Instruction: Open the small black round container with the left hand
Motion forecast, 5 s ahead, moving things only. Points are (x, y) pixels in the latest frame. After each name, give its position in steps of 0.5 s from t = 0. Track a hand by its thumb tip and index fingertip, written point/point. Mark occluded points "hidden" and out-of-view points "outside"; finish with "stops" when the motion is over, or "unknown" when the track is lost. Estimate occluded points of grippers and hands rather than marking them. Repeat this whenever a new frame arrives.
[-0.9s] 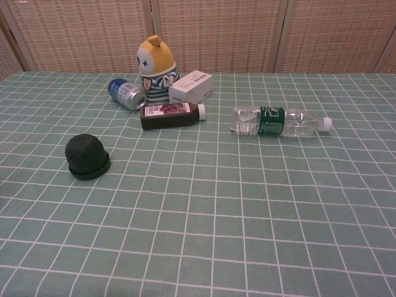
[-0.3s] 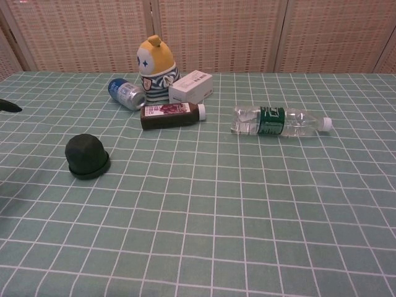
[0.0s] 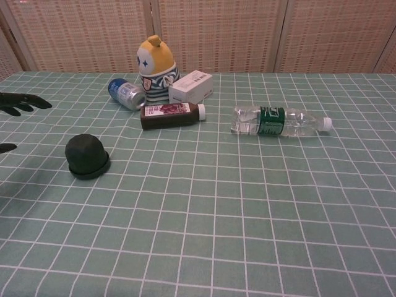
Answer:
black dome-shaped container lid: (86, 154) (86, 154) (86, 154) (85, 155) (79, 156) (74, 150) (95, 103) (76, 33) (59, 69) (36, 120) (31, 138)
black round container base with dice: (90, 165) (90, 165) (90, 165) (89, 165) (84, 167) (80, 160) (108, 111) (94, 31) (79, 71) (45, 129) (37, 147)
left robot hand: (17, 147)/(52, 106) (63, 143)/(95, 109) (82, 168)/(114, 135) (82, 171)/(107, 146) (77, 174)/(100, 151) (71, 168)/(94, 143) (95, 116)/(112, 92) (69, 25)/(90, 20) (63, 72)/(74, 59) (32, 138)/(60, 111) (25, 156)/(54, 128)

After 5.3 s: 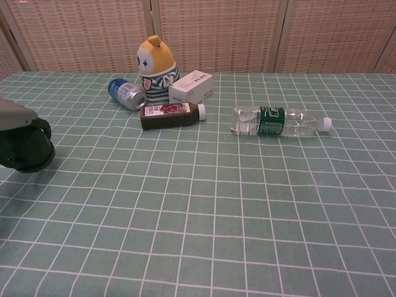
black dome-shaped container lid: (28, 148) (35, 153) (39, 159) (42, 157) (42, 157) (42, 157) (42, 157) (43, 155) (48, 150) (31, 146) (14, 144)
black round container base with dice: (33, 157) (42, 163) (45, 169) (47, 165) (47, 165) (47, 165) (47, 165) (48, 164) (52, 163) stops
left robot hand: (21, 166)/(50, 137) (32, 171)/(58, 145) (33, 178)/(68, 142) (31, 176)/(70, 139) (31, 175)/(70, 139) (35, 173)/(71, 136) (25, 168)/(61, 131) (30, 165)/(60, 137) (35, 159)/(61, 133) (19, 154)/(43, 129) (0, 149)/(23, 123)

